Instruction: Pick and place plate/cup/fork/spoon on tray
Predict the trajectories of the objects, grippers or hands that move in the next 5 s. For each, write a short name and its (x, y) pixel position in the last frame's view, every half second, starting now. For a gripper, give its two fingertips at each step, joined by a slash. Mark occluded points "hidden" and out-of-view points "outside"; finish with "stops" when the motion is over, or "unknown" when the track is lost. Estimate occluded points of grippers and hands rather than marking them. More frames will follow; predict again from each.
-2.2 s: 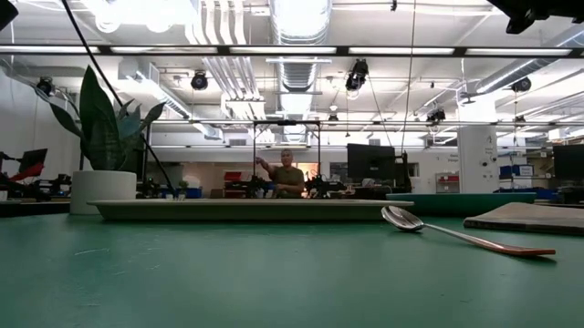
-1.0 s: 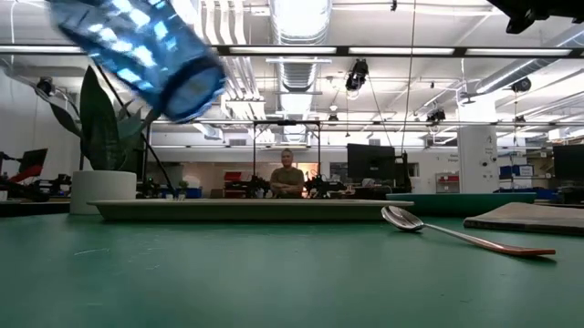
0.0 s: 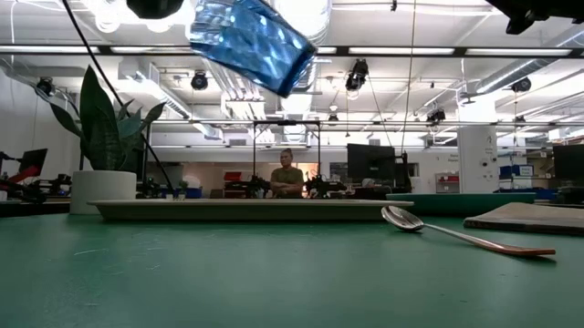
blue faceted cup: (253, 44) (297, 46) (297, 77) (234, 131) (212, 153) (211, 167) (213, 171) (215, 173) (218, 175) (221, 177) (223, 178)
robot's left gripper: outside (285, 0)/(285, 0) (294, 42)/(294, 42) (233, 112)/(233, 112) (221, 130)/(221, 130) (216, 145)/(216, 145) (221, 153)/(221, 153) (221, 153)/(221, 153) (221, 153)/(222, 153) (227, 151)/(229, 151) (229, 151)/(231, 151)

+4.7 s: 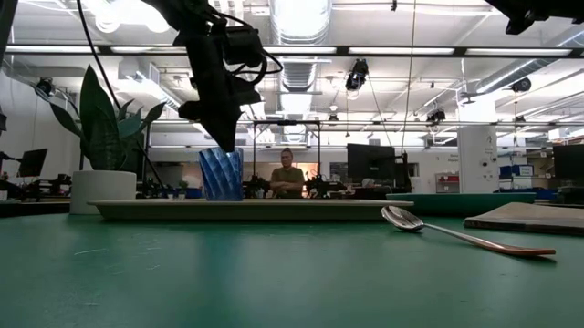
robot's left gripper: (228, 151)/(230, 150) (229, 151)/(231, 151) (229, 151)/(231, 151) (228, 151)/(232, 151) (224, 149)/(234, 147) (234, 115)/(243, 111) (262, 109)/(270, 103) (230, 149)/(237, 150) (226, 153)/(230, 154) (221, 162)/(224, 163) (218, 158)/(222, 160)

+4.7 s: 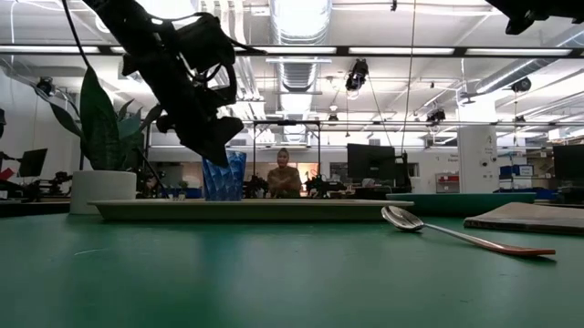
robot's left gripper: (220, 161)/(224, 162) (216, 159)/(220, 160) (212, 157)/(216, 158) (232, 99)/(236, 97) (238, 65)/(240, 61) (240, 56)/(242, 52) (239, 50)/(238, 45) (207, 46)/(204, 41) (175, 46)/(172, 40) (169, 59)/(166, 54) (150, 61)/(147, 56)

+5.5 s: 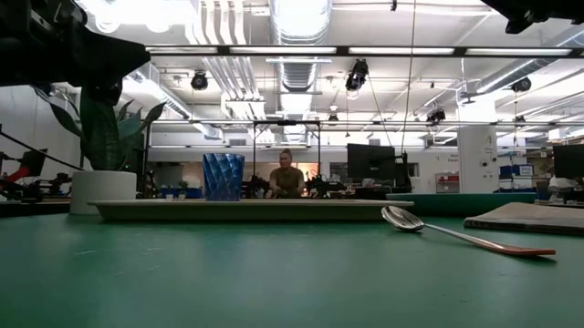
robot's left gripper: (148, 60)/(144, 56) (148, 63)/(145, 58) (149, 66)/(145, 61) (150, 70)/(146, 65) (154, 75)/(152, 70) (155, 81)/(153, 77) (157, 94)/(155, 91) (160, 95)/(158, 92) (168, 71)/(166, 68) (168, 65)/(167, 61) (169, 57)/(167, 54)
robot's right gripper: outside outside outside outside outside outside outside/(398, 4) outside (332, 53)/(333, 57) (414, 95)/(414, 95) (396, 130)/(397, 132)

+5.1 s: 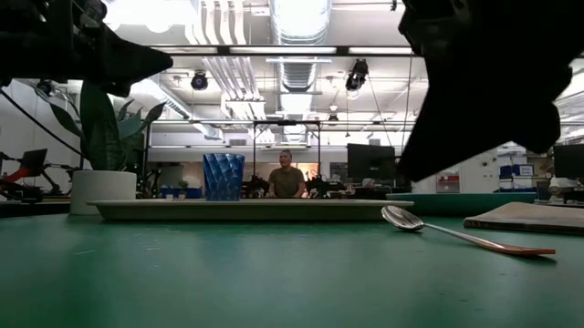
metal spoon with orange handle: (462, 234) (462, 234) (462, 234) (441, 218) (382, 171) (349, 170) hidden hidden hidden hidden hidden
robot's left gripper: (169, 57)/(167, 53) (169, 58)/(167, 55) (169, 56)/(167, 53) (167, 35)/(165, 31) outside outside outside outside outside outside outside
robot's right gripper: (385, 121)/(390, 126) (392, 150)/(417, 163) (388, 183)/(413, 192) (400, 190)/(401, 190) (354, 114)/(354, 115) (333, 138)/(334, 138) (338, 157)/(339, 157) (342, 175)/(343, 175) (344, 176)/(346, 177) (339, 156)/(352, 157) (377, 134)/(390, 135)

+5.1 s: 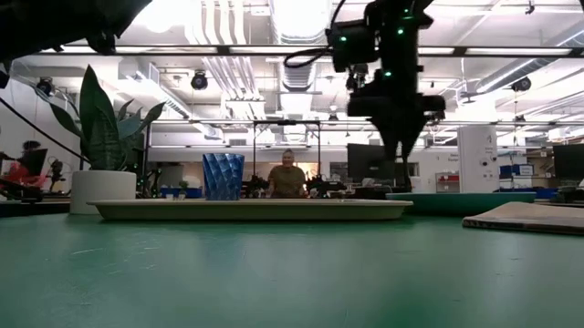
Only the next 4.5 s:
teal plate: (461, 203) (461, 203) (463, 203) (467, 203) (464, 189) (387, 168) (324, 162) (294, 175) (284, 181) (274, 187)
robot's left gripper: (154, 0)/outside outside outside outside outside outside outside (154, 2)/outside stops
robot's right gripper: (389, 135)/(401, 134) (438, 166)/(447, 164) (435, 187)/(442, 183) (441, 188)/(441, 188) (434, 164)/(434, 164) (387, 118)/(387, 118) (334, 124)/(334, 124) (315, 135)/(315, 135) (298, 142)/(298, 142) (295, 149)/(295, 149)

